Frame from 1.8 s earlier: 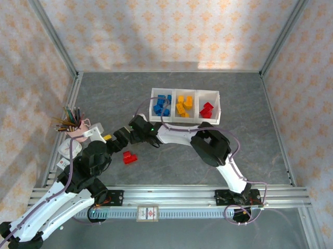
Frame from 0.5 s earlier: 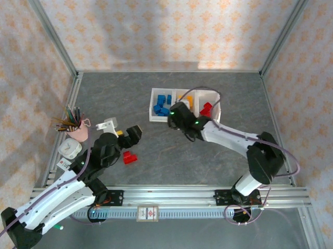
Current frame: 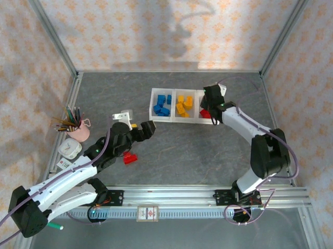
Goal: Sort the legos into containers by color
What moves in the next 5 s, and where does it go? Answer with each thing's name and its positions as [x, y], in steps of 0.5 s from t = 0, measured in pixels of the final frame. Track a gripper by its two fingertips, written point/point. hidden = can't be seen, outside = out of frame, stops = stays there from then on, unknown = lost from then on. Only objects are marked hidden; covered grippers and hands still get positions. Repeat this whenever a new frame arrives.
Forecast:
robot's left gripper: [136, 125]/[152, 122] [137, 123]/[153, 121] [133, 122]/[149, 119] [118, 128]/[134, 123] [99, 139]/[115, 129] [90, 144]/[105, 132] [90, 144]/[103, 132] [90, 144]/[104, 131] [104, 135]/[120, 125] [129, 125]/[145, 120] [136, 122]/[151, 118]
robot's right gripper: [206, 101]/[214, 104] [203, 97]/[213, 100] [195, 101]/[207, 104] [162, 122]/[176, 121] [130, 147]/[144, 142] [120, 157]/[133, 151] [123, 157]/[130, 153] [128, 154]/[133, 152] [157, 132]/[163, 131] [209, 106]/[214, 108] [209, 101]/[216, 103]

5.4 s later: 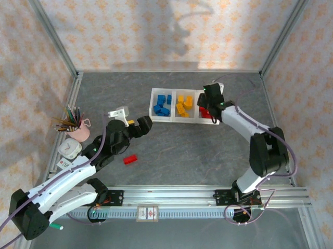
long red lego brick: [130, 159] [130, 159] [130, 159] [130, 159] [130, 158] [131, 155] [137, 148] [165, 126] [207, 112] [208, 113] [209, 114]
robot's left gripper: [133, 121]/[149, 117] [123, 125]/[138, 119] [108, 134]/[124, 126] [100, 137]/[116, 127] [98, 138]/[114, 128] [98, 138]/[113, 128] [98, 138]/[113, 127] [111, 130]/[128, 122] [132, 121]/[149, 116] [129, 118]/[145, 114] [92, 119]/[111, 112]
robot's right gripper: [203, 99]/[214, 102] [178, 117]/[191, 116] [146, 152]/[158, 143] [132, 167]/[141, 153] [126, 165]/[133, 152] [128, 160]/[131, 154] [137, 154]/[139, 151] [168, 119]/[172, 118] [209, 101]/[212, 102] [208, 94]/[224, 98] [243, 118]/[259, 129]

